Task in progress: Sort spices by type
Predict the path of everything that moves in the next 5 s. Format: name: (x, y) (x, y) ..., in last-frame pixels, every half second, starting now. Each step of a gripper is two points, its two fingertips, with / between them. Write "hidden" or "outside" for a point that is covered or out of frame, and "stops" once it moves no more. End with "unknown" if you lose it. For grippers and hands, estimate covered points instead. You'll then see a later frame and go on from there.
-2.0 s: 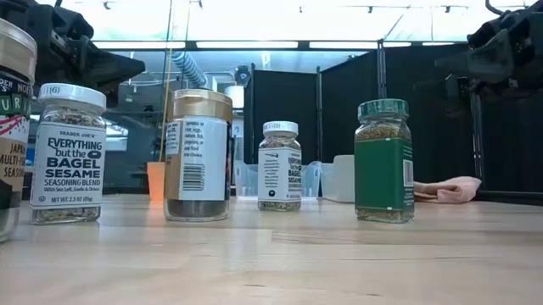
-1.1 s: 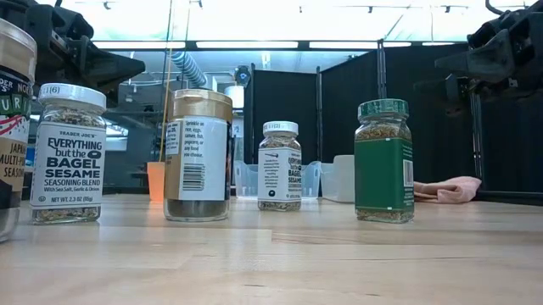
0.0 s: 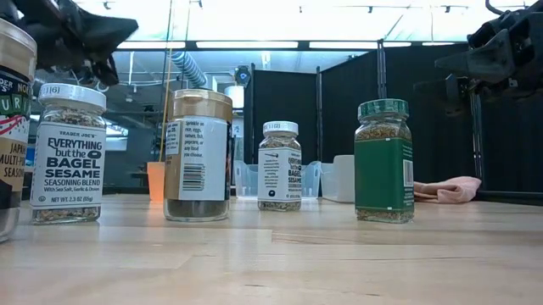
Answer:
robot's left gripper: (137, 23)/(137, 23) (137, 23)/(137, 23) (138, 25)/(138, 25) (138, 21)/(138, 21) (139, 25)/(139, 25) (141, 30)/(141, 30) (139, 26)/(139, 26) (140, 28)/(140, 28) (142, 31)/(142, 31) (144, 40)/(144, 40) (144, 40)/(144, 40)
robot's right gripper: (437, 74)/(415, 96) (437, 74)/(415, 96) (436, 72)/(415, 95) (442, 25)/(418, 62) (444, 6)/(421, 47) (426, 33)/(418, 68) outside outside outside/(361, 30) (413, 72)/(367, 95) (394, 81)/(347, 103)

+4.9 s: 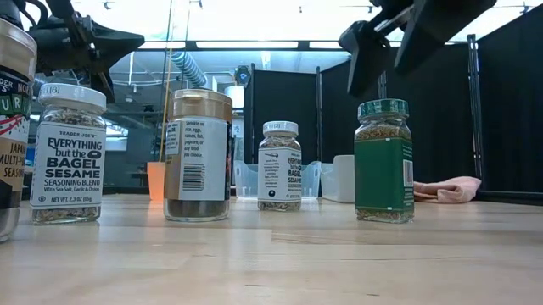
green-lidded spice jar: (384, 161) (384, 161) (384, 161) (389, 159) (356, 99) (329, 90) (304, 94) (297, 120) (295, 150) (295, 166) (296, 172)
robot's left gripper: (144, 40)/(144, 40) (144, 39)/(144, 39) (143, 39)/(143, 39) (144, 43)/(144, 43) (144, 43)/(144, 43) (144, 43)/(144, 43) (145, 46)/(145, 46) (146, 53)/(146, 53) (147, 54)/(147, 54) (148, 58)/(148, 58) (148, 63)/(148, 63)
robot's right gripper: (397, 78)/(350, 102) (394, 123)/(345, 134) (399, 168)/(352, 168) (391, 167)/(361, 167) (353, 100)/(339, 110) (325, 72)/(327, 80) (294, 97)/(301, 101) (286, 121)/(297, 124) (288, 155)/(302, 156) (290, 167)/(305, 167) (290, 175)/(305, 175)

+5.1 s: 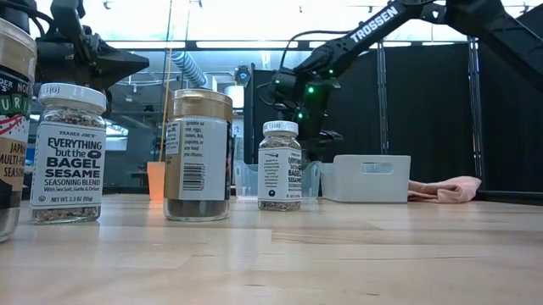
robot's left gripper: (148, 63)/(148, 63) (148, 63)/(148, 63) (148, 62)/(148, 62) (143, 39)/(143, 37) outside outside outside outside (206, 28)/outside (202, 81)/(179, 49) (211, 83)/(192, 58)
robot's right gripper: (290, 176)/(305, 176) (289, 177)/(306, 176) (282, 176)/(302, 176) (279, 144)/(297, 145) (291, 63)/(306, 73) outside outside outside outside outside outside

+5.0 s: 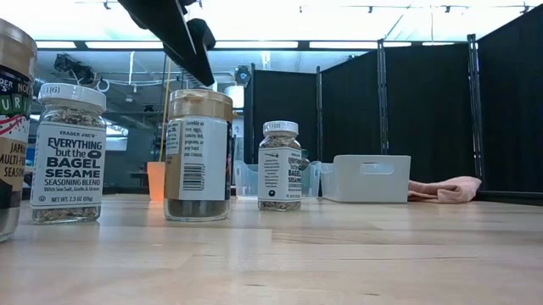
gold-lidded spice jar: (199, 156) (199, 156) (207, 152) (205, 156) (202, 157) (200, 156) (200, 156) (202, 156) (199, 156) (199, 142) (214, 109)
robot's left gripper: (211, 83)/(192, 58) (218, 91)/(196, 68) (227, 114)/(209, 101) (222, 108)/(202, 97) (220, 113)/(192, 97) (223, 137)/(194, 125) (226, 137)/(199, 126) (224, 136)/(203, 127) (223, 136)/(203, 127) (217, 129)/(197, 119) (232, 100)/(218, 85)

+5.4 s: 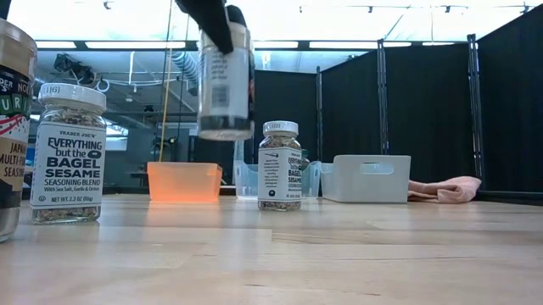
gold-lidded spice jar: (226, 82) (217, 80) (218, 75) (207, 65) (197, 76) (193, 95) (191, 133) (186, 164) (185, 172) stops
robot's left gripper: (241, 71)/(231, 53) (230, 71)/(225, 58) (225, 65)/(224, 57) (208, 55)/(213, 49) (197, 69)/(203, 66) (195, 85)/(203, 82) (193, 126)/(200, 125) (185, 157)/(193, 160) (186, 159)/(192, 161) (189, 156)/(195, 159) (190, 159)/(197, 161)

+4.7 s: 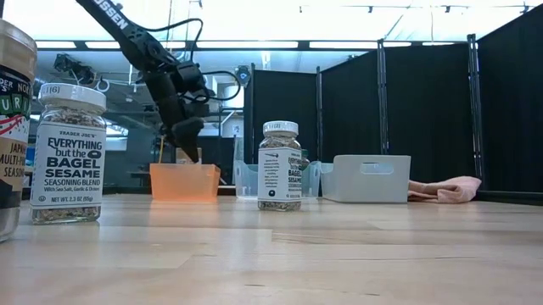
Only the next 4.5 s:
robot's left gripper: (189, 160)/(196, 163) (191, 155)/(198, 158) (188, 151)/(194, 154) (186, 135)/(193, 137) (218, 94)/(220, 78) (232, 61)/(222, 28) (195, 53)/(167, 11) (161, 45)/outside (128, 38)/outside (130, 55)/(53, 17)

